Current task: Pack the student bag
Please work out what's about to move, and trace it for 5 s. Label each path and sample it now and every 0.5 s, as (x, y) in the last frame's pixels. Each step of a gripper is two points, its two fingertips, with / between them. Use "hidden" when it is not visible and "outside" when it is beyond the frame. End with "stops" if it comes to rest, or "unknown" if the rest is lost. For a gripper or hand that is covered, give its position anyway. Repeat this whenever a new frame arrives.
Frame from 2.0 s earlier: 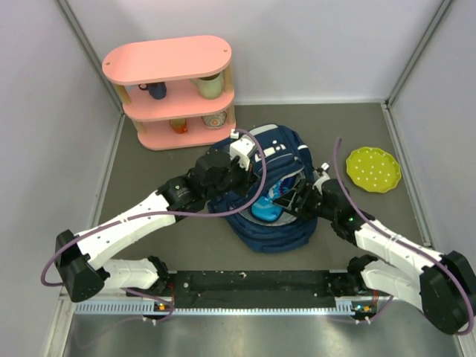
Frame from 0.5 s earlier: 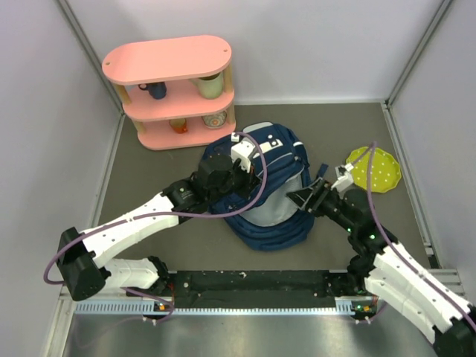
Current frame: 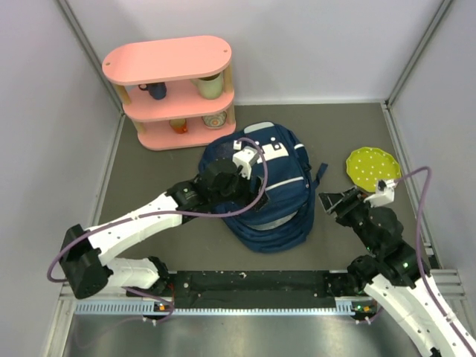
navy blue backpack: (260, 187) (260, 187) (260, 186) (260, 186) (258, 185) (251, 183) stops
robot's left gripper: (250, 189)/(268, 199) (211, 182)/(235, 183) (212, 193)/(230, 187) (220, 189)/(231, 185) (226, 186)/(226, 186) (222, 195)/(222, 195) (226, 209)/(239, 202) (212, 206)/(226, 198) (212, 204)/(220, 197) (217, 204)/(224, 196) (225, 197)/(225, 197)
robot's right gripper: (320, 193)/(330, 200) (305, 197)/(317, 203) (302, 199)/(315, 205) (301, 200)/(314, 205) (295, 200)/(303, 203) (297, 181)/(298, 181) (297, 173)/(299, 173) (296, 167)/(299, 167) (295, 167)/(299, 167) (295, 167)/(298, 167) (299, 169)/(320, 172)

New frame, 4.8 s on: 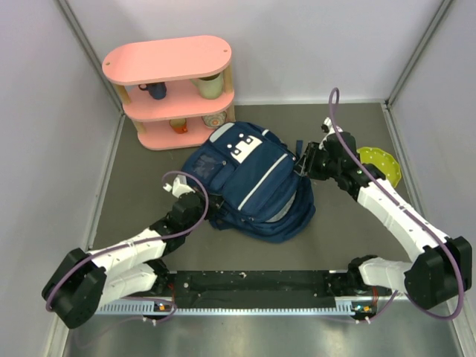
robot's right gripper: (294, 168)/(302, 170) (317, 169)/(331, 169) (259, 235)/(272, 230) (242, 231)/(255, 228) (238, 233)/(249, 231) (231, 234)/(242, 232) (236, 235)/(248, 235) (243, 237)/(255, 237) (246, 228)/(255, 228) (253, 226)/(253, 226) (256, 226)/(256, 226)

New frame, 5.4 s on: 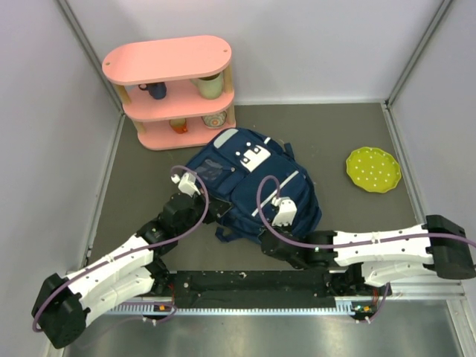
navy blue backpack: (254, 187) (254, 187) (251, 189) (246, 190) (244, 190) (244, 190) (244, 190) (244, 190) (244, 190) (243, 190) (238, 190)
robot's left gripper: (231, 204)/(231, 204) (231, 207)/(231, 207) (224, 205)/(224, 205) (209, 209)/(222, 207) (206, 224)/(221, 218) (208, 225)/(222, 218) (211, 225)/(224, 219) (212, 225)/(224, 219) (226, 226)/(234, 220) (233, 218)/(234, 218) (210, 213)/(210, 213)
robot's right gripper: (261, 235)/(261, 235) (267, 241)/(267, 241) (266, 241)/(266, 241) (267, 246)/(267, 246) (267, 246)/(269, 245) (265, 245)/(268, 243) (264, 242)/(266, 241) stops

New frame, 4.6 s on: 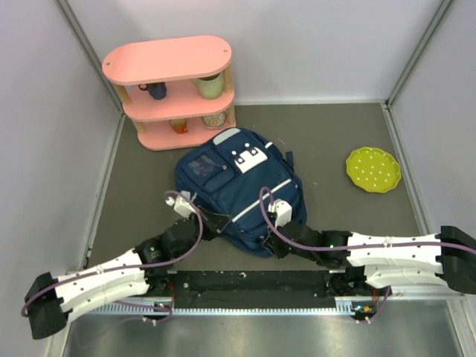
navy blue backpack: (242, 190) (236, 190) (244, 190) (243, 190) (242, 190) (242, 190) (241, 190) (237, 189) (241, 186) (259, 186) (260, 187)
robot's left gripper: (229, 216)/(229, 216) (212, 212)/(212, 212) (215, 207)/(219, 207) (215, 210)/(220, 210) (212, 216)/(225, 214) (220, 231)/(230, 226) (228, 226)/(228, 226) (214, 222)/(214, 222) (219, 216)/(219, 216) (220, 209)/(228, 211) (205, 214)/(221, 210)
robot's right gripper: (264, 242)/(264, 242) (264, 241)/(264, 241) (263, 242)/(263, 242) (258, 244)/(261, 242) (259, 241)/(259, 241) (259, 242)/(259, 242) (261, 241)/(261, 241) (270, 232)/(270, 232) (276, 229)/(276, 229) (268, 240)/(268, 240) (261, 238)/(261, 238)

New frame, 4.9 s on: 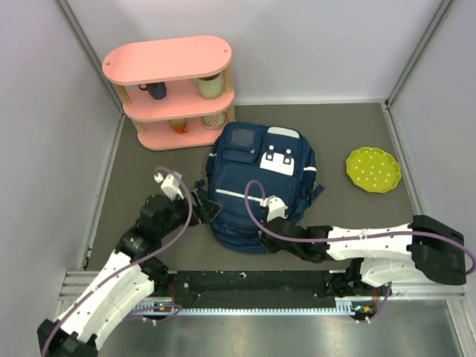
robot's left gripper: (204, 209)/(222, 206) (219, 225)/(230, 216) (227, 221)/(232, 215) (227, 214)/(227, 214) (221, 211)/(221, 211) (218, 212)/(218, 212) (221, 213)/(221, 213) stops
robot's right gripper: (261, 239)/(261, 239) (260, 239)/(260, 239) (259, 238)/(259, 238) (260, 237)/(260, 237) (272, 230)/(272, 230) (285, 232)/(288, 231) (257, 235)/(267, 232) (262, 236)/(269, 234) (263, 236)/(268, 234) (263, 235)/(267, 234) (269, 232)/(269, 232)

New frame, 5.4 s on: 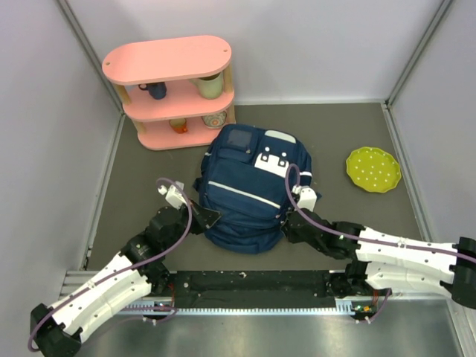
navy blue backpack: (254, 188) (253, 188) (253, 189) (253, 189) (254, 190) (254, 190) (254, 190) (257, 191) (263, 193) stops
robot's left gripper: (220, 213)/(220, 213) (220, 214)/(220, 214) (221, 216)/(221, 216) (222, 216)/(222, 216) (219, 225)/(235, 224) (190, 195)/(215, 194) (195, 179)/(217, 173) (233, 192)/(246, 188) (226, 196)/(247, 193) (180, 183)/(204, 175) (161, 189)/(185, 179)
robot's right gripper: (284, 227)/(284, 227) (292, 214)/(292, 214) (295, 204)/(295, 204) (297, 191)/(297, 191) (314, 146)/(333, 151) (298, 189)/(315, 195) (290, 203)/(305, 210) (283, 198)/(298, 207) (304, 180)/(324, 187) (319, 177)/(344, 183) (335, 173)/(361, 182)

